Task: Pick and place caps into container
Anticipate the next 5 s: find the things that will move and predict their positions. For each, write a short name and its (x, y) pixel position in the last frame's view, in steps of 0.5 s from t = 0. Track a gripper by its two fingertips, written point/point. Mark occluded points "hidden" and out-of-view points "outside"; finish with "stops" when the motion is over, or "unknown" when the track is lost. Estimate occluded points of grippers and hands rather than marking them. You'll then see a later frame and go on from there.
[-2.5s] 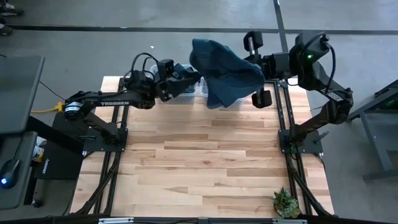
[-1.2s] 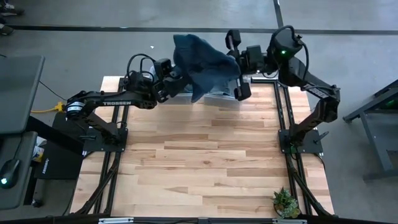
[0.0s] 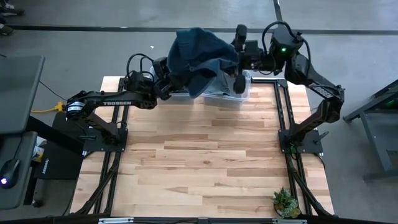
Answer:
blue denim cap: (200, 60) (198, 62) (197, 63) (186, 69) (179, 73) (177, 77) (174, 79) (173, 79) stops
robot's left gripper: (195, 70)/(195, 71) (203, 66)/(202, 66) (192, 68)/(192, 68) (174, 72)/(174, 72) (173, 77)/(173, 77) (174, 81)/(175, 81) (169, 83)/(170, 83) (169, 81)/(171, 81) (164, 76)/(167, 76) (155, 68)/(163, 69) (163, 68)/(164, 68)
robot's right gripper: (211, 62)/(212, 52) (233, 67)/(236, 54) (256, 77)/(258, 66) (261, 82)/(263, 71) (261, 82)/(263, 71) (261, 83)/(263, 71) (261, 83)/(263, 71) (261, 83)/(263, 72) (262, 85)/(264, 74) stops

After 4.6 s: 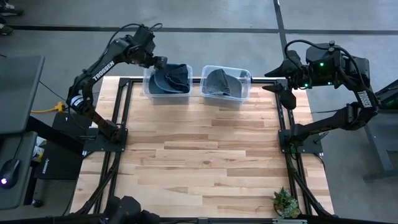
robot's left gripper: (154, 65)/(161, 66) (164, 69)/(165, 69) (164, 79)/(164, 79) (160, 86)/(160, 86) (168, 77)/(168, 77) (167, 75)/(167, 76) (168, 98)/(168, 99) (161, 108)/(161, 108) (161, 112)/(162, 112) (163, 119)/(163, 119) (162, 118)/(162, 119)
robot's right gripper: (262, 88)/(264, 77) (262, 87)/(264, 77) (262, 87)/(264, 76) (262, 85)/(265, 75) (262, 83)/(265, 73) (273, 80)/(277, 71) (258, 94)/(261, 88) (252, 95)/(254, 90) (254, 99)/(255, 96) (250, 105)/(251, 102) (250, 112)/(251, 108)

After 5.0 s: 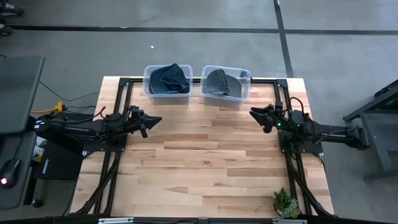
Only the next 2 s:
robot's right gripper: (250, 112)/(251, 108) (251, 121)/(251, 116) stops

